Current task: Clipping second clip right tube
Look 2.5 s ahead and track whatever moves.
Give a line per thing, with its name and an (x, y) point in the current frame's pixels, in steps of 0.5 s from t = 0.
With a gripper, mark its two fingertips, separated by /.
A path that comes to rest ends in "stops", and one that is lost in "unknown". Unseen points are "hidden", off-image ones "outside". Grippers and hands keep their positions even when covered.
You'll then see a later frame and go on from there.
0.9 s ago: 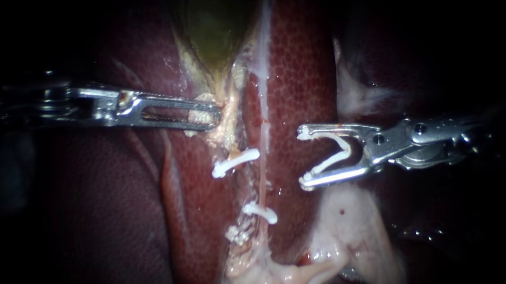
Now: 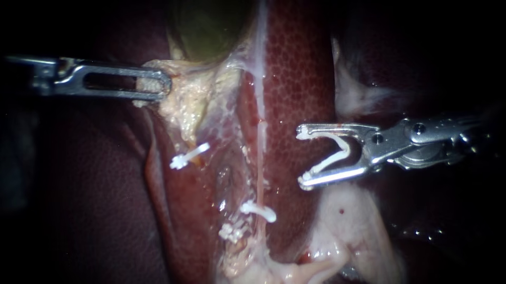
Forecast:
white surgical clip: (326, 152) (306, 170) (285, 188) (276, 192) (267, 196) (258, 200)
right gripper: (298, 129)/(301, 185) (281, 149)/(283, 200) (263, 169)/(265, 215) (254, 177)/(255, 215) (245, 185)/(245, 215) (236, 192)/(236, 215)

